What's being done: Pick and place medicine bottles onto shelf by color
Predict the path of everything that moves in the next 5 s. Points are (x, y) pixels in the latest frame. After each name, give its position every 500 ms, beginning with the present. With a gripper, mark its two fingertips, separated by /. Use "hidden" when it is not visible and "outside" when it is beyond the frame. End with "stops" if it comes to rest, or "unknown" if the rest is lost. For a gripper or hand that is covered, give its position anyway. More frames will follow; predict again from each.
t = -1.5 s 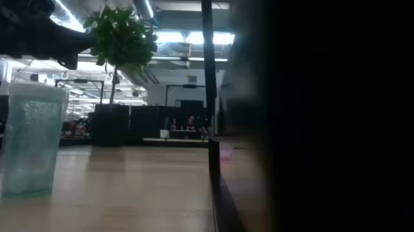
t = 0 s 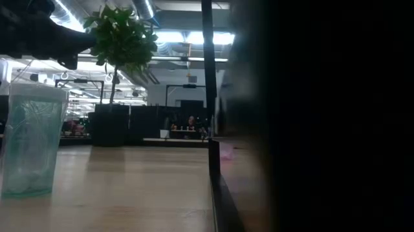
robot's left gripper: (96, 42)/(95, 40) (96, 42)/(95, 40) (96, 42)/(95, 40) outside outside (107, 13)/(106, 11) (106, 23)/(106, 21) (102, 27)/(102, 24) (84, 40)/(84, 37) (84, 48)/(84, 46) (92, 41)/(92, 39)
robot's right gripper: (330, 52)/(329, 52) (344, 35)/(343, 36) (357, 24)/(355, 25) (337, 36)/(335, 37) (336, 35)/(335, 35) (332, 26)/(331, 27) (326, 38)/(325, 39) (329, 36)/(327, 37) (329, 36)/(327, 37) (339, 29)/(337, 30) (323, 41)/(322, 42)

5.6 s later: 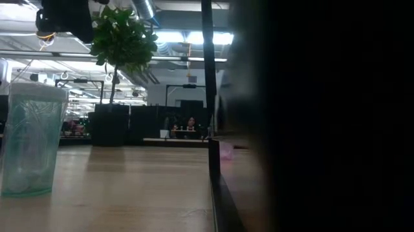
robot's left gripper: (90, 44)/(91, 42) (75, 55)/(87, 45) (49, 77)/(81, 71) (56, 91)/(80, 94) (42, 109)/(69, 117) (36, 126)/(63, 133) (34, 127)/(60, 135) (36, 128)/(57, 134) (40, 128)/(57, 133) (45, 129)/(55, 132) (82, 101)/(90, 102)

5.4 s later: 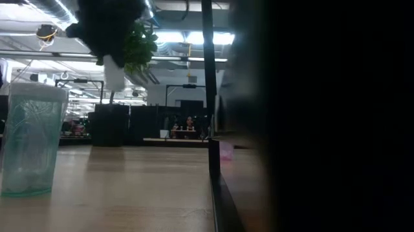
white medicine bottle: (114, 72) (148, 43) (157, 74) (163, 107) (181, 119) (180, 133) (179, 136) stops
robot's left gripper: (117, 69)/(124, 67) (151, 35)/(157, 29) (162, 73)/(167, 70) (165, 104)/(169, 103) (183, 113)/(189, 112) (182, 128)/(187, 128) (181, 130)/(188, 130) (180, 130)/(190, 130) (181, 120)/(193, 119) (174, 75)/(183, 72) (160, 48)/(168, 40)

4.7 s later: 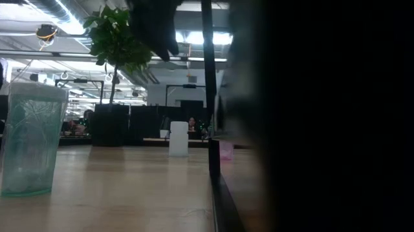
robot's left gripper: (169, 60)/(177, 55) (147, 54)/(156, 47) (129, 84)/(139, 83) (132, 85)/(143, 84) (136, 84)/(149, 81) (136, 84)/(149, 81) (137, 79)/(149, 79) (125, 75)/(135, 74) (95, 69)/(105, 69) (88, 67)/(96, 67) (87, 68)/(96, 67)
robot's right gripper: (323, 41)/(322, 42) (323, 41)/(322, 42) (322, 39)/(321, 40) (321, 34)/(319, 35) (312, 37)/(304, 45) (304, 22)/(293, 32) (282, 19)/(273, 26) (248, 26)/(238, 32) (204, 47)/(198, 53) (187, 75)/(181, 80) (181, 103)/(176, 106)

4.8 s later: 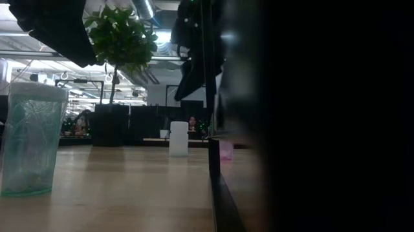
robot's left gripper: (88, 68)/(96, 66) (87, 68)/(96, 67) (87, 68)/(96, 67) (86, 68)/(96, 67) (86, 68)/(96, 67) (86, 68)/(96, 67) (86, 68)/(96, 67) (89, 66)/(99, 65) (106, 57)/(114, 54) (125, 43)/(132, 36) (133, 36)/(139, 26)
robot's right gripper: (184, 91)/(178, 94) (181, 108)/(176, 110) (181, 116)/(176, 118) (180, 122)/(175, 122) (180, 128)/(176, 128) (179, 128)/(176, 128) (175, 126)/(173, 126) (183, 94)/(182, 96) (212, 46)/(210, 51) (271, 9)/(265, 18) (321, 8)/(312, 20)

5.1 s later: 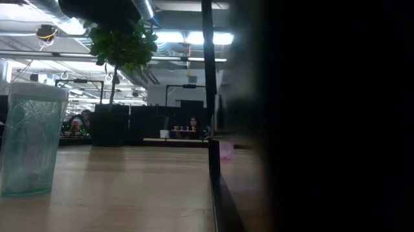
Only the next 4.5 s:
robot's left gripper: (133, 33)/(139, 22) (129, 6)/outside outside outside outside outside stops
robot's right gripper: (339, 9)/(328, 23) outside outside outside stops

